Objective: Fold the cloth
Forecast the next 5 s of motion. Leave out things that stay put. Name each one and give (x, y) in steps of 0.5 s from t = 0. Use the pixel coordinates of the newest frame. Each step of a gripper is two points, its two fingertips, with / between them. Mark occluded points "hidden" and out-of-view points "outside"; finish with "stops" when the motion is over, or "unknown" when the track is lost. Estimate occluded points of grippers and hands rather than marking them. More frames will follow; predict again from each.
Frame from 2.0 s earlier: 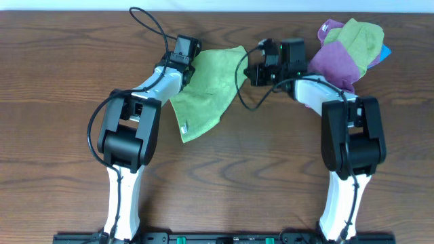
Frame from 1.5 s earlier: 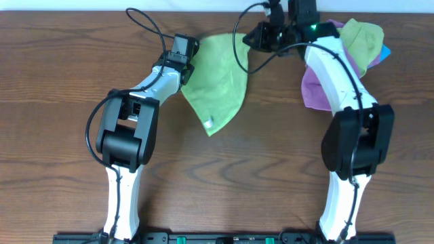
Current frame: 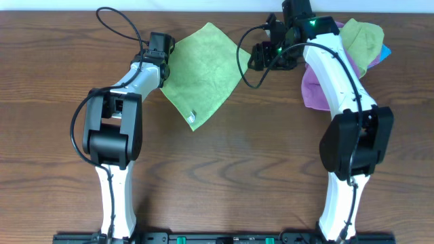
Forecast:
robot's left gripper: (140, 71)/(141, 71) (185, 56)/(185, 57) (197, 68)/(198, 69) (202, 72)/(203, 73) (202, 72)/(202, 72) (188, 73)/(189, 73) (184, 80)/(185, 80) (182, 79)/(183, 80) (179, 78)/(179, 78) stops
robot's right gripper: (249, 65)/(268, 66) (253, 57)/(271, 54) (249, 57)/(262, 53) (243, 53)/(255, 49) (244, 53)/(255, 50) (242, 58)/(252, 56) (239, 59)/(247, 57) (239, 76)/(246, 79) (240, 61)/(243, 64) (258, 61)/(270, 63) (253, 75)/(264, 76)

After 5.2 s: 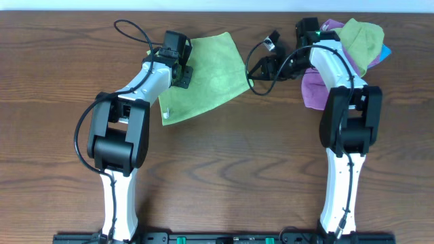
robot's right gripper: (249, 76)/(258, 77) (242, 73)/(252, 72) (241, 72)/(251, 72) (239, 78)/(248, 80) (221, 94)/(225, 100) (235, 69)/(239, 73) (248, 75)/(259, 74) (244, 87)/(255, 87) (240, 82)/(250, 82) (237, 78)/(247, 79) (218, 89)/(225, 92)

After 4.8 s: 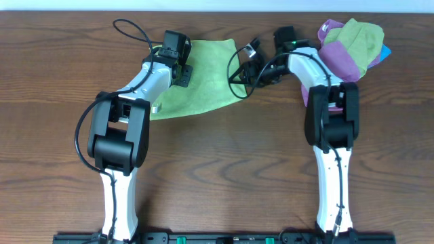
robot's left gripper: (177, 74)/(177, 74) (177, 74)/(177, 74) (177, 74)/(177, 74) (177, 74)/(177, 74) (177, 74)/(177, 74) (175, 69)/(175, 69) (169, 39)/(200, 52) (185, 52)/(212, 64) (129, 74)/(162, 77) (126, 101)/(148, 97) (137, 107)/(150, 103)
robot's right gripper: (228, 82)/(236, 85) (216, 100)/(223, 104) (215, 99)/(220, 104) (212, 83)/(215, 89) (219, 92)/(227, 95) (234, 101)/(246, 99) (245, 73)/(270, 65) (255, 68)/(283, 58) (283, 71)/(317, 60) (273, 98)/(302, 89) (245, 101)/(261, 98)

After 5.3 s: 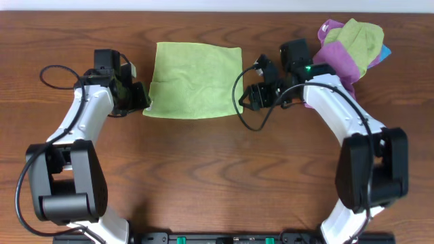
green cloth with white tag: (196, 81) (196, 81) (196, 81) (196, 81) (196, 81) (196, 81) (197, 81) (199, 80) (201, 72) (204, 66) (216, 70)
robot's left gripper: (138, 104)/(149, 100) (140, 106)/(151, 102) (141, 105)/(152, 101) (143, 104)/(154, 100) (145, 107)/(155, 103) (145, 107)/(155, 104) (153, 107)/(153, 107) (162, 91)/(162, 91) (157, 66)/(158, 65) (155, 65)/(156, 64) (172, 70)/(172, 69)
robot's right gripper: (240, 103)/(256, 100) (238, 103)/(253, 101) (235, 105)/(250, 103) (233, 109)/(246, 109) (234, 107)/(246, 107) (234, 106)/(245, 107) (238, 107)/(238, 107) (240, 97)/(240, 97) (245, 73)/(245, 73) (254, 71)/(254, 71) (261, 80)/(261, 80)

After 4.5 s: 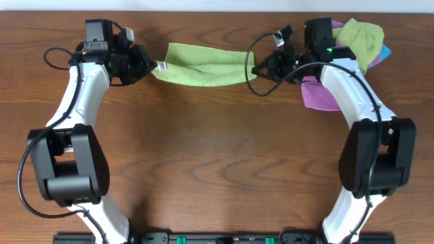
green cloth with white tag: (204, 66) (216, 70) (216, 80) (222, 96) (223, 91) (223, 87) (222, 86) (223, 85) (227, 82) stops
robot's left gripper: (155, 65)/(156, 64) (172, 70)/(172, 69) (165, 83)/(165, 83) (175, 96)/(175, 96) (172, 84)/(172, 84) (176, 78)/(176, 78) (175, 76)/(176, 76) (177, 67)/(178, 67) (180, 71)/(181, 71) (183, 77)/(183, 77) (180, 77)/(186, 76)
robot's right gripper: (254, 71)/(254, 71) (261, 80)/(261, 80) (265, 94)/(265, 94) (269, 106)/(269, 106) (272, 98)/(272, 98) (269, 90)/(269, 90) (267, 82)/(267, 82) (270, 79)/(270, 79) (275, 75)/(275, 75) (267, 82)/(267, 82) (263, 84)/(273, 87)

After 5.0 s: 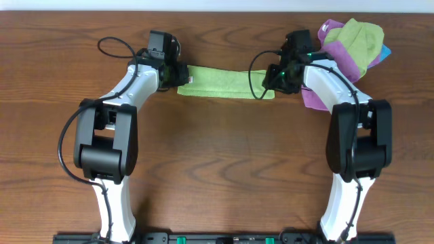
robot's left gripper: (180, 77)/(186, 76) (175, 67)/(191, 65) (184, 59)/(185, 59) (202, 68)/(202, 68) (184, 70)/(185, 70) (188, 79)/(188, 79) stops
robot's right gripper: (263, 84)/(273, 87) (260, 79)/(281, 85) (277, 72)/(299, 74) (303, 69)/(327, 71) (299, 89)/(321, 91) (280, 85)/(298, 87) (270, 90)/(286, 93) (265, 89)/(278, 94) (264, 89)/(278, 94) (262, 86)/(273, 91) (261, 89)/(261, 89)

